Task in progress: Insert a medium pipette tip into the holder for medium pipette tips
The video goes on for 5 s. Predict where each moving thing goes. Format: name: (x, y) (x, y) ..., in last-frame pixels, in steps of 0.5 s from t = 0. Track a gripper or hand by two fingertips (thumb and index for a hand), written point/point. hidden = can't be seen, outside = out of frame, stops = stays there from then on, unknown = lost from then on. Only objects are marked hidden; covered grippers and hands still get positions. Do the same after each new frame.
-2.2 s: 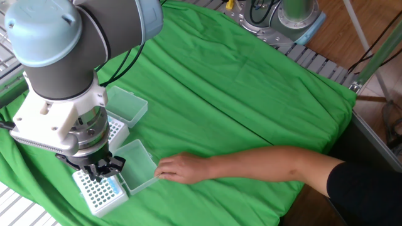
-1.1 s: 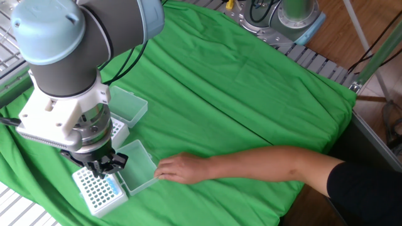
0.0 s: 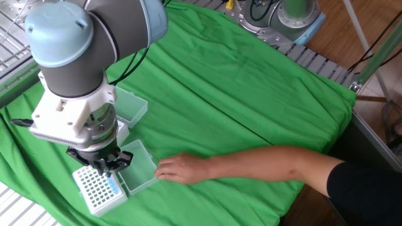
white pipette tip holder with clear lid: (116, 178) (116, 178) (117, 178) (119, 178) (133, 164) (146, 151) stops
blue pipette tip: (109, 179) (109, 178) (110, 178) (113, 176) (128, 163) (143, 149) stops
human hand: (158, 178)/(155, 176) (158, 178)/(155, 176) (159, 179)/(156, 176) (159, 178)/(159, 174) (170, 163)/(170, 158) (180, 148)/(182, 141) stops
gripper: (114, 175)/(102, 172) (116, 169)/(103, 167) (111, 153)/(99, 151) (113, 128)/(101, 127) (119, 114)/(107, 113) (120, 114)/(108, 113) (118, 116)/(107, 115) (116, 119)/(106, 118) (113, 121)/(106, 121) (111, 121)/(106, 121) (109, 117)/(104, 116)

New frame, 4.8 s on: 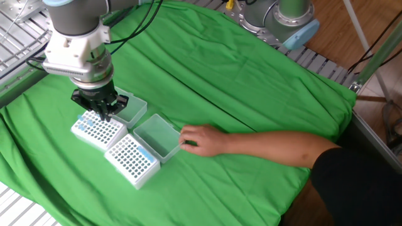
white pipette tip holder with clear lid: (144, 151) (144, 151) (144, 151) (144, 152) (143, 152) (143, 152) (143, 152) (143, 153) (143, 153) (143, 154) (144, 160)
blue pipette tip: (140, 149) (140, 149) (140, 149) (140, 149) (140, 150) (139, 150) (139, 150) (139, 151) (139, 152) (139, 152) (140, 159)
blue pipette tip: (107, 121) (106, 117) (108, 117) (116, 128) (125, 139) (130, 144) (132, 146) (134, 147) (135, 148) (136, 149) (137, 157)
gripper: (110, 120)/(105, 119) (108, 113)/(104, 113) (108, 110)/(104, 109) (115, 122)/(111, 122) (126, 135)/(122, 134) (131, 140)/(127, 139) (134, 142)/(130, 141) (135, 143)/(132, 142) (140, 145)/(130, 142) (142, 143)/(130, 140) (131, 137)/(119, 135)

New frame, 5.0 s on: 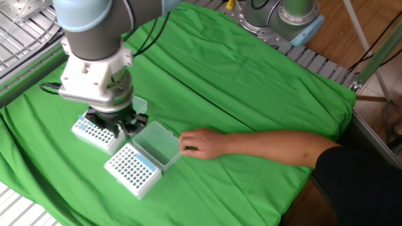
blue pipette tip: hidden hidden (98, 114) (98, 114) (98, 114) (98, 114) (98, 114) (98, 114) (99, 116) (100, 117) (109, 129)
gripper: (131, 137)/(119, 135) (117, 127)/(106, 125) (110, 116)/(98, 115) (107, 111)/(95, 110) (105, 113)/(94, 112) (102, 115)/(97, 115) (102, 113)/(97, 113) (100, 110)/(96, 110) (98, 107)/(94, 107) (101, 111)/(97, 110) (111, 126)/(107, 125)

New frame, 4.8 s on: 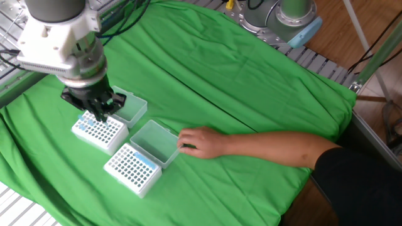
white pipette tip holder with clear lid: (143, 158) (143, 159) (143, 159) (142, 160) (141, 161) (141, 161) (141, 161) (143, 167) (146, 173) stops
blue pipette tip: (140, 158) (139, 158) (139, 159) (138, 160) (136, 161) (136, 161) (136, 161) (138, 165) (139, 170) stops
blue pipette tip: (137, 155) (136, 156) (136, 156) (134, 157) (133, 158) (133, 158) (133, 158) (135, 163) (138, 167) stops
blue pipette tip: (105, 124) (115, 138) (122, 149) (127, 152) (129, 154) (129, 154) (130, 155) (133, 159) (135, 164) stops
blue pipette tip: (80, 117) hidden hidden (80, 117) (80, 117) (80, 117) (80, 117) (80, 117) (80, 117) hidden (90, 128)
human hand: (180, 150)/(178, 147) (179, 150)/(177, 147) (179, 150)/(177, 148) (179, 150)/(176, 148) (179, 150)/(174, 149) (180, 150)/(175, 149) (180, 150)/(175, 149) (185, 160)/(179, 158) (181, 158)/(174, 153) (152, 128)/(147, 121) (141, 122)/(136, 116)
gripper: (106, 118)/(102, 118) (116, 134)/(112, 133) (123, 144)/(119, 143) (128, 148)/(124, 147) (131, 149)/(128, 148) (131, 149)/(128, 148) (132, 150)/(127, 148) (141, 149)/(128, 146) (129, 141)/(116, 139) (108, 130)/(95, 128) (101, 124)/(88, 123)

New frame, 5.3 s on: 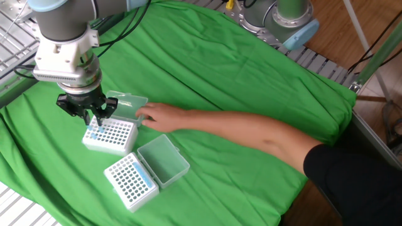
white pipette tip holder with clear lid: (146, 173) (146, 173) (146, 173) (146, 173) (146, 175) (144, 177) (141, 179) (133, 176) stops
blue pipette tip: (139, 170) (139, 170) (139, 170) (139, 170) (139, 172) (137, 174) (133, 176) (128, 174) stops
blue pipette tip: (138, 167) (138, 167) (138, 167) (138, 167) (137, 169) (135, 170) (132, 173) (125, 171) stops
blue pipette tip: (135, 164) (135, 164) (135, 164) (135, 164) (135, 165) (133, 167) (130, 169) (122, 168) stops
blue pipette tip: (90, 128) (90, 128) (94, 127) (94, 127) (94, 127) (93, 127) (93, 127) (93, 122) (94, 118) (102, 124) (111, 138)
human hand: (142, 122)/(136, 116) (142, 122)/(136, 116) (145, 120)/(141, 113) (151, 122)/(147, 109) (183, 166)/(174, 157) (187, 178)/(178, 170) (183, 183)/(177, 175) (176, 171)/(170, 169) (175, 169)/(169, 167) stops
gripper: (102, 124)/(89, 123) (100, 124)/(88, 123) (99, 124)/(87, 123) (100, 127)/(88, 127) (98, 130)/(90, 130) (97, 130)/(92, 130) (96, 126)/(92, 126) (96, 120)/(91, 119) (96, 113)/(92, 113) (105, 120)/(101, 119) (115, 134)/(111, 134)

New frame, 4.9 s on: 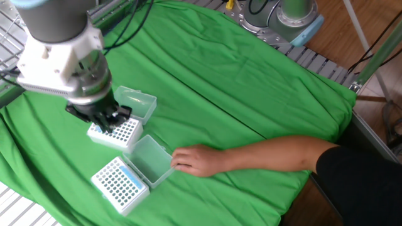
white pipette tip holder with clear lid: (133, 175) (134, 175) (134, 175) (134, 175) (133, 176) (133, 176) (135, 176) (138, 174) (146, 168) (163, 153) (163, 153)
blue pipette tip: (128, 173) (129, 173) (129, 173) (129, 173) (128, 174) (128, 175) (130, 174) (135, 173) (143, 167) (160, 151) (160, 151)
blue pipette tip: (125, 171) (126, 170) (126, 170) (126, 170) (125, 171) (125, 172) (128, 171) (132, 171) (140, 165) (157, 149) (157, 149)
blue pipette tip: (122, 168) (123, 167) (123, 167) (124, 166) (122, 168) (122, 169) (124, 169) (129, 168) (137, 162) (154, 147) (154, 147)
blue pipette tip: (110, 135) (116, 151) (116, 157) (115, 166) (115, 168) (116, 168) (120, 166) (125, 166) (134, 160) (151, 145) (151, 145)
human hand: (175, 167)/(171, 166) (175, 166)/(171, 165) (175, 167)/(172, 165) (176, 167)/(173, 165) (175, 168)/(172, 167) (175, 169)/(171, 168) (177, 168)/(173, 166) (179, 167)/(176, 163) (184, 160)/(182, 156) (186, 129)/(182, 122) (170, 107)/(160, 97)
gripper: (112, 129)/(107, 128) (118, 143)/(114, 142) (118, 154)/(114, 153) (117, 162)/(113, 161) (117, 164)/(113, 163) (118, 164)/(114, 163) (118, 164)/(114, 163) (128, 164)/(113, 160) (124, 154)/(110, 151) (112, 131)/(99, 129) (108, 118)/(96, 115)

